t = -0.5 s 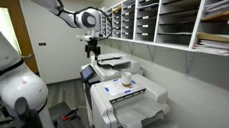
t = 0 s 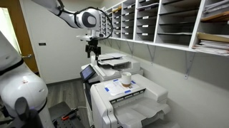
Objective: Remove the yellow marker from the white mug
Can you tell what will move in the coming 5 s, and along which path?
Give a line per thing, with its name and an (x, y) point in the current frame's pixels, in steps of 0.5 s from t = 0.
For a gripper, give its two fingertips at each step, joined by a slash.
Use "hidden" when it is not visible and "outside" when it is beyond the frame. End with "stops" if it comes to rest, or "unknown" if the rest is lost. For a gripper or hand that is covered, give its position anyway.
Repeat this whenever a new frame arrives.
yellow marker: (126, 79) (126, 79) (126, 79) (126, 79) (126, 79) (126, 79) (126, 79) (126, 79) (126, 79) (127, 77) (126, 72)
gripper: (97, 60)/(89, 58) (113, 64)/(104, 63) (122, 67)/(112, 67) (123, 67)/(113, 68) (128, 70)/(119, 70) (128, 72)/(121, 72) (129, 73)/(122, 73) (130, 75)/(124, 75) (130, 76)/(125, 76) (129, 77)/(127, 77) (129, 69)/(127, 69)

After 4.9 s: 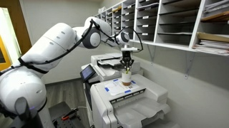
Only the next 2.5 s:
yellow marker: (127, 72) (120, 71) (114, 69) (113, 76) (112, 83) (111, 87)
gripper: (129, 70)/(127, 71) (126, 60)/(124, 60) (117, 66)/(115, 66) (115, 75)/(114, 75) (117, 75)/(112, 74) (117, 69)/(108, 68)

